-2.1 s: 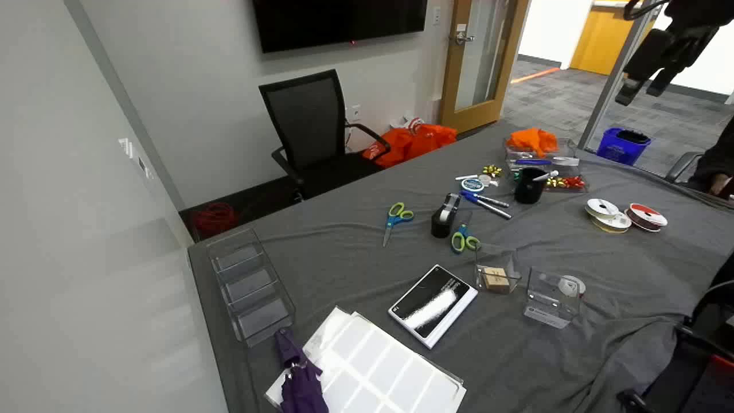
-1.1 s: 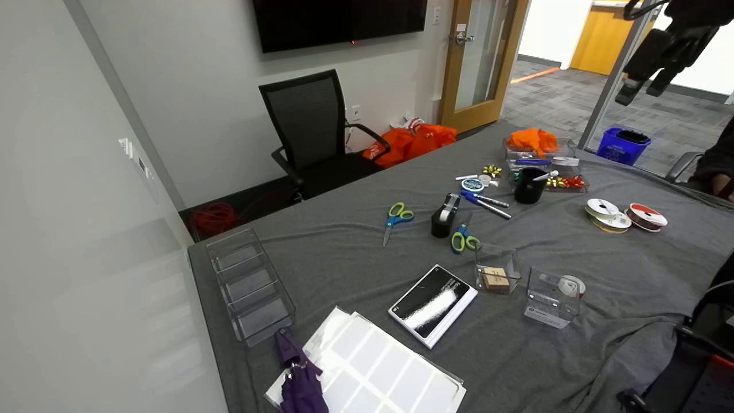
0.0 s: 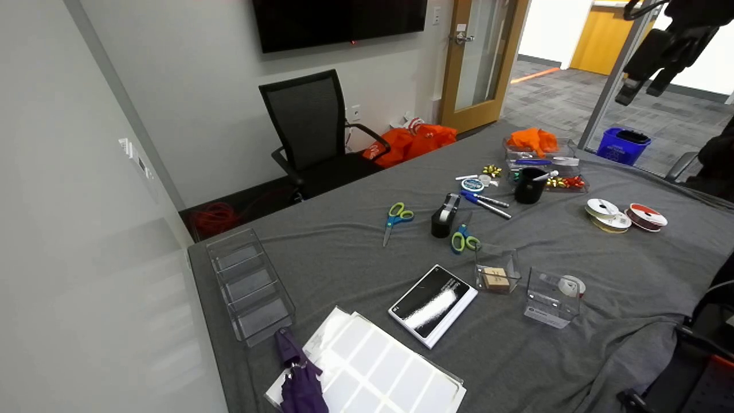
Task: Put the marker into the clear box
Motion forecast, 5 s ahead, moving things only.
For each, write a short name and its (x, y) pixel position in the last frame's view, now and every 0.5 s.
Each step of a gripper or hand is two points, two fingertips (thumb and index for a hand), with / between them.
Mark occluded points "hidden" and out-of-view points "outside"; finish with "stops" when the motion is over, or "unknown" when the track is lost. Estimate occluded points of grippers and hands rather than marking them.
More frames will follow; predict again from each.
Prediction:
human hand: outside outside (728, 148)/(733, 156) (721, 151)/(732, 159) outside outside (718, 147)/(727, 159) (707, 160)/(717, 173) (710, 170)/(719, 184) (712, 174)/(722, 188) (713, 177)/(720, 191)
gripper: (651, 91)/(623, 100) (650, 92)/(620, 100) (628, 104)/(600, 108) (598, 117)/(580, 121) (597, 115)/(579, 120) (578, 135)/(561, 142) (548, 172)/(533, 180) (523, 185)/(508, 194) (520, 192)/(507, 202) (521, 198)/(508, 208) (516, 197)/(504, 208)

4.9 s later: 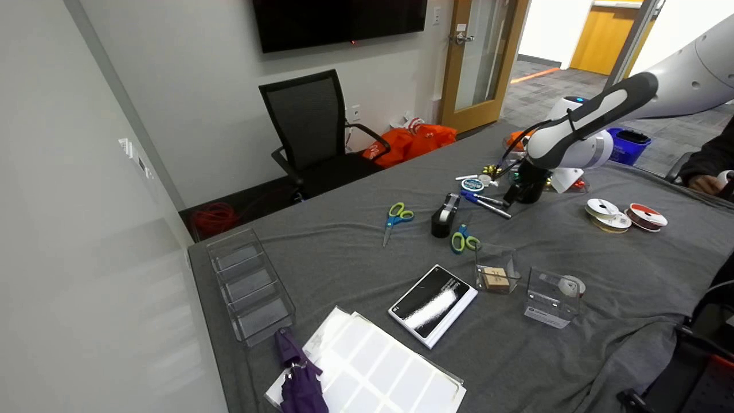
human hand: (713, 177)/(721, 190) (710, 178)/(717, 192) (714, 173)/(723, 185) (725, 151)/(730, 163) outside outside outside outside outside outside outside
gripper: (518, 198)/(506, 209) (514, 199)/(502, 211) (511, 202)/(499, 214) (511, 202)/(498, 214) (511, 202)/(498, 213) (506, 205)/(493, 216) (501, 211)/(489, 220) (495, 211)/(489, 215) stops

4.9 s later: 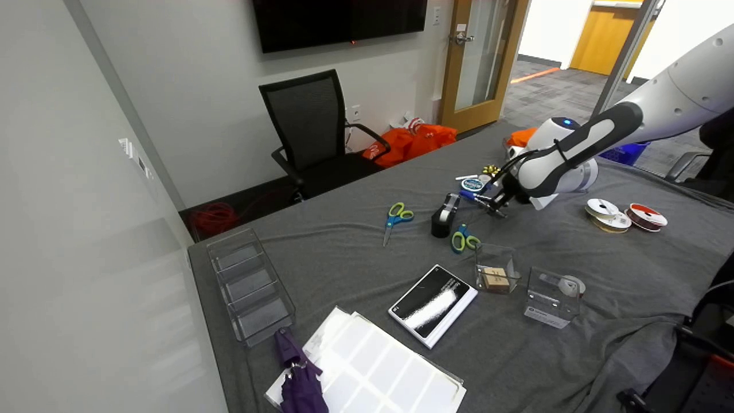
blue-capped marker: (485, 205) (493, 203) (511, 206) (531, 210) (532, 206) (530, 214) (536, 229) (538, 246) (527, 258) (518, 262) (511, 268)
human hand: outside outside outside outside (696, 95)/(702, 110) (714, 84)/(725, 98) (702, 88)/(711, 100) (684, 95)/(692, 107) (669, 105)/(676, 116) (663, 114)/(673, 123) (672, 111)/(683, 120)
gripper: (493, 210)/(491, 212) (501, 207)/(498, 209) (513, 209)/(510, 211) (542, 213)/(540, 215) (543, 208)/(542, 211) (541, 215)/(540, 218) (551, 230)/(550, 233) (553, 246)/(552, 249) (540, 259)/(538, 262) (532, 264)/(528, 266) (528, 267)/(521, 270)

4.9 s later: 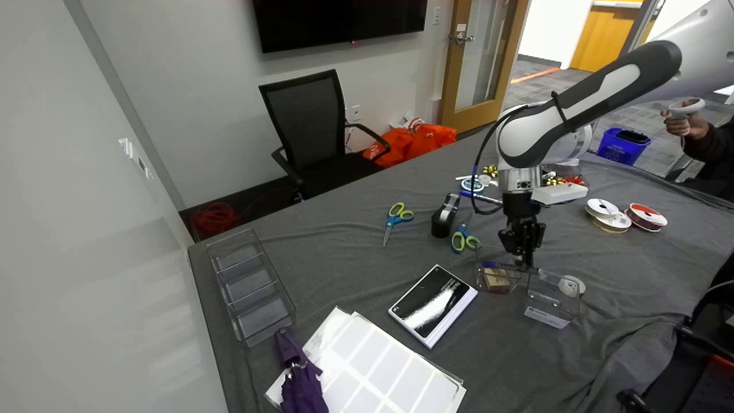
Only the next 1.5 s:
human hand: (669, 112)/(679, 122) (697, 100)/(710, 106) outside outside
gripper: (528, 267)/(522, 269) (533, 262)/(516, 268) (547, 252)/(531, 263) (574, 238)/(570, 256)

